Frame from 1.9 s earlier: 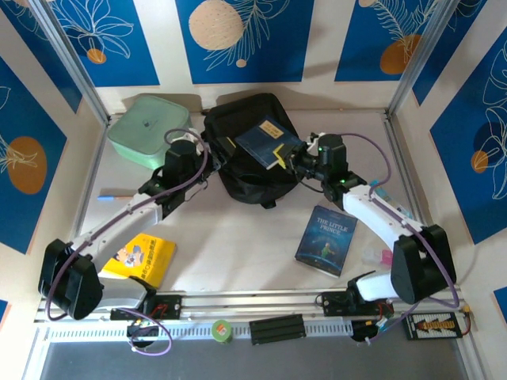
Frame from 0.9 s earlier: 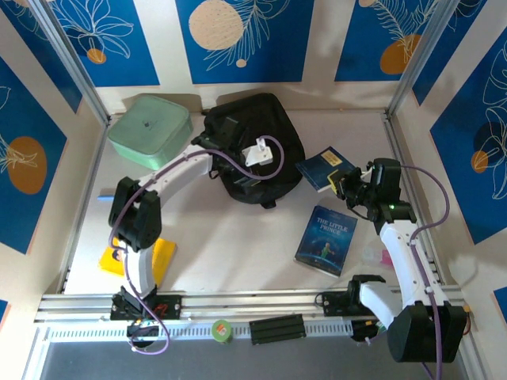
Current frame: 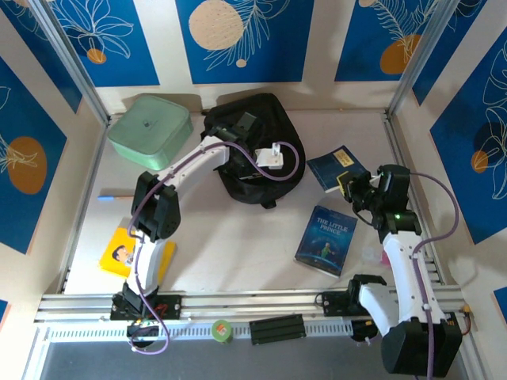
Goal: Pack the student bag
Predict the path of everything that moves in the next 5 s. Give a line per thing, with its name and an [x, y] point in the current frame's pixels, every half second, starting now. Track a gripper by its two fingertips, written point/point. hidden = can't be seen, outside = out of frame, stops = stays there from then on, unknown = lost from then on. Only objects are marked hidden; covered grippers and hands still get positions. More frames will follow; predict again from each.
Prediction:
black backpack: [253, 148] [261, 150] [264, 150] [263, 151] [265, 155] [252, 147] [250, 148] [252, 150] stops
navy book with yellow label: [337, 169] [340, 173] [306, 174] [278, 156] [258, 153] hidden hidden hidden hidden hidden hidden
blue Little Prince book: [326, 241] [326, 241] [326, 241] [326, 241] [326, 241] [326, 241] [326, 241] [326, 241] [325, 239] [321, 230] [318, 218]
robot's left gripper: [262, 173]/[262, 173] [260, 141]/[260, 141] [263, 138]/[263, 138] [269, 137]/[269, 137] [268, 140]/[268, 141] [256, 143]/[256, 144] [248, 146]/[249, 146] [243, 159]/[243, 160] [224, 149]/[245, 165] [236, 153]/[257, 158] [275, 178]/[299, 185]
robot's right gripper: [340, 178]/[341, 180] [342, 184]/[342, 186] [310, 180]/[311, 183] [285, 155]/[286, 157] [272, 155]/[273, 157] [257, 146]/[259, 151] [262, 152]/[267, 165] [295, 181]/[305, 192] [321, 212]/[334, 226] [315, 203]/[326, 217] [328, 190]/[341, 204]

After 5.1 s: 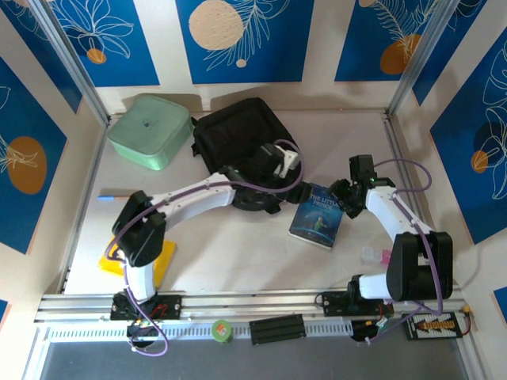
blue Little Prince book: [318, 215] [319, 215] [318, 215] [316, 213] [313, 212] [315, 211] [316, 199] [309, 180] [295, 171] [280, 163] [251, 140]
robot's left gripper: [283, 183]/[307, 192] [291, 204]/[307, 211] [293, 206]/[305, 212] [293, 207]/[303, 212] [293, 208]/[303, 212] [293, 208]/[303, 213] [291, 182]/[308, 188] [260, 146]/[281, 144] [267, 152]/[281, 148] [269, 149]/[270, 148] [235, 135]/[236, 134]
robot's right gripper: [332, 196]/[346, 209] [330, 219]/[340, 227] [330, 216]/[340, 223] [327, 217]/[339, 223] [325, 211]/[333, 216] [329, 214]/[329, 214] [336, 203]/[337, 203] [321, 175]/[321, 175] [302, 166]/[302, 167] [302, 168]/[303, 170] [283, 163]/[291, 179]

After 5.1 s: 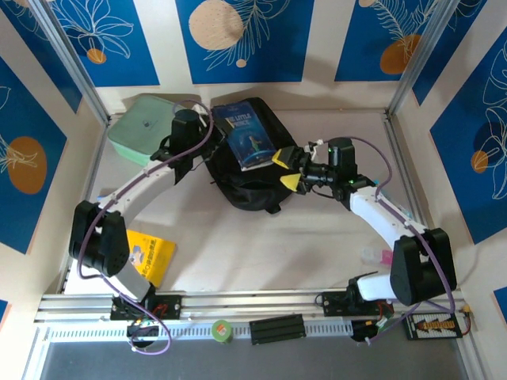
blue Little Prince book: [245, 135] [242, 121] [247, 128] [251, 135] [295, 150] [318, 160] [329, 167] [339, 170] [344, 174] [330, 172] [296, 165]
robot's left gripper: [231, 128]/[232, 126] [227, 119]/[227, 117] [228, 125]/[228, 123] [226, 136]/[232, 123] [233, 156]/[257, 157] [260, 169]/[271, 188] [261, 171]/[266, 186] [261, 177]/[262, 182] [264, 163]/[264, 164] [260, 140]/[261, 140] [263, 138]/[264, 138]
robot's right gripper: [275, 159]/[283, 177] [265, 139]/[264, 163] [263, 132]/[261, 143] [268, 142]/[268, 144] [308, 155]/[309, 157] [341, 170]/[342, 173] [346, 173]/[347, 176] [349, 176]/[350, 178] [360, 181]/[360, 184] [346, 178]/[346, 180] [310, 168]/[311, 171]

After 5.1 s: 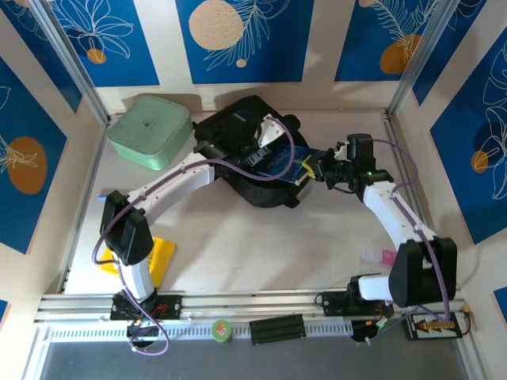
yellow book: [138, 256] [138, 256] [138, 256] [138, 256] [138, 256] [138, 256] [138, 256] [164, 240] [192, 223] [200, 219] [200, 219]
robot's left gripper: [264, 138]/[264, 138] [265, 140]/[265, 140] [267, 142]/[267, 142] [267, 142]/[268, 143] [269, 147]/[277, 155] [224, 166]/[250, 179] [141, 234]/[166, 218] [157, 235]/[178, 220] [207, 215]/[228, 205] [171, 201]/[194, 188] [170, 222]/[189, 210]
robot's right gripper: [305, 164]/[306, 166] [286, 165]/[287, 167] [269, 154]/[269, 157] [269, 155]/[274, 165] [312, 150]/[319, 166] [316, 162]/[333, 179] [292, 162]/[310, 174] [291, 162]/[310, 174] [284, 161]/[303, 172] [234, 177]/[256, 178] [207, 199]/[222, 195]

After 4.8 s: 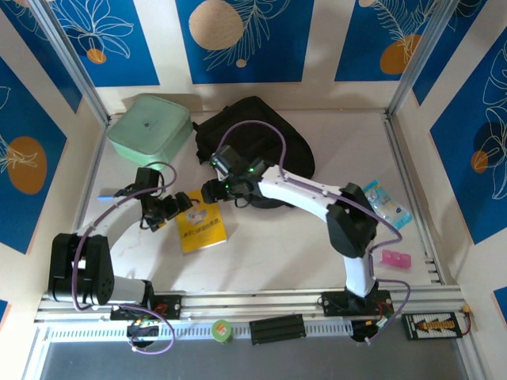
yellow book: [200, 219] [200, 219] [201, 218] [202, 217] [204, 215] [206, 212] [201, 182] [214, 146] [247, 121] [259, 116] [260, 117]
robot's left gripper: [166, 222]/[187, 208] [176, 224]/[190, 215] [180, 225]/[193, 216] [181, 225]/[195, 214] [187, 215]/[195, 209] [192, 212]/[196, 210] [184, 186]/[185, 185] [202, 143]/[203, 142] [238, 129]/[239, 128] [246, 121]/[247, 120] [248, 123]/[249, 122]
robot's right gripper: [209, 196]/[226, 192] [209, 210]/[220, 206] [216, 214]/[223, 212] [217, 214]/[223, 213] [221, 211]/[225, 211] [222, 211]/[226, 210] [214, 189]/[227, 186] [251, 169]/[269, 174] [279, 148]/[285, 165] [274, 137]/[272, 156] [275, 133]/[272, 146]

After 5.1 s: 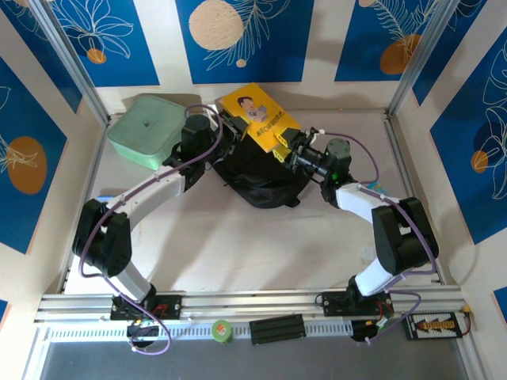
yellow book: [261, 117] [261, 127] [305, 144] [335, 163] [342, 167] [346, 166] [345, 168] [315, 167] [279, 160] [265, 155] hidden
robot's left gripper: [249, 124]/[249, 123] [249, 133]/[251, 129] [259, 145]/[274, 144] [274, 173]/[286, 186] [275, 179]/[279, 185] [276, 174]/[277, 174] [269, 150]/[269, 150] [270, 142]/[271, 143] stops
robot's right gripper: [276, 133]/[274, 144] [276, 137]/[275, 140] [313, 154]/[313, 156] [344, 172]/[345, 175] [346, 176]/[346, 179] [348, 177]/[348, 180] [353, 177]/[354, 180] [317, 178]/[318, 180] [290, 161]/[291, 164] [270, 154]/[272, 157] [266, 153]/[271, 161]

